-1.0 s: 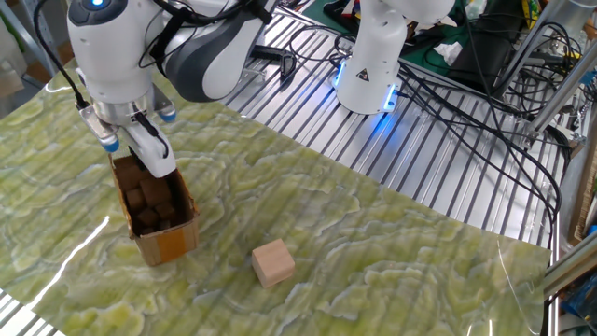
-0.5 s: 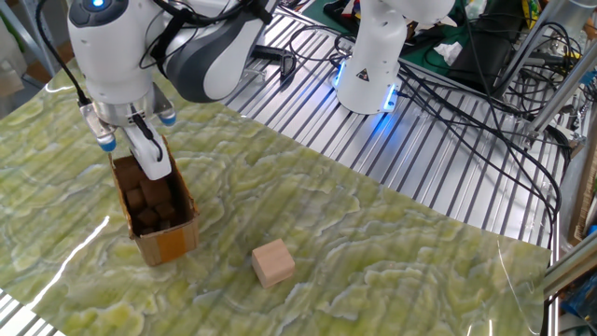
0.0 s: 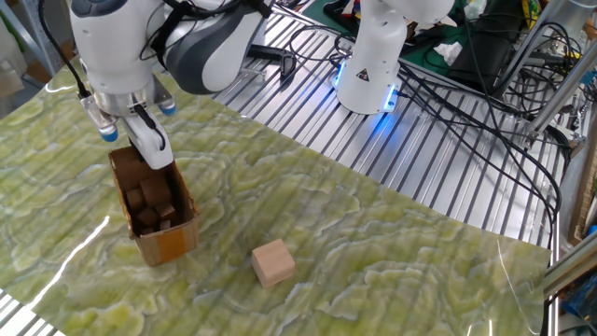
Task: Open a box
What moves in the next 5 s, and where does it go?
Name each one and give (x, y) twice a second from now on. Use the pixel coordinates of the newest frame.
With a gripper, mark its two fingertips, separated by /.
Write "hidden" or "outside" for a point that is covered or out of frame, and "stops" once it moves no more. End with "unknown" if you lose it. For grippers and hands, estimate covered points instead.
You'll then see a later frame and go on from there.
gripper: (142, 158)/(142, 158) (135, 146)/(135, 146) (128, 141)/(128, 141) (129, 142)/(129, 142) (127, 137)/(127, 137) (129, 135)/(129, 135) (133, 137)/(133, 137) (139, 142)/(139, 142) (146, 148)/(146, 148) stops

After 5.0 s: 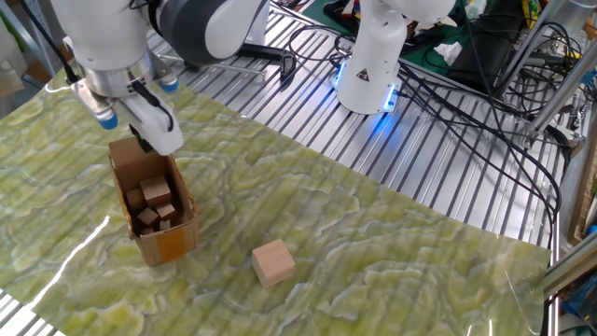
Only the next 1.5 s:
gripper: (147, 148)/(147, 148) (153, 149)/(153, 149) (179, 153)/(179, 153) (203, 154)/(204, 154)

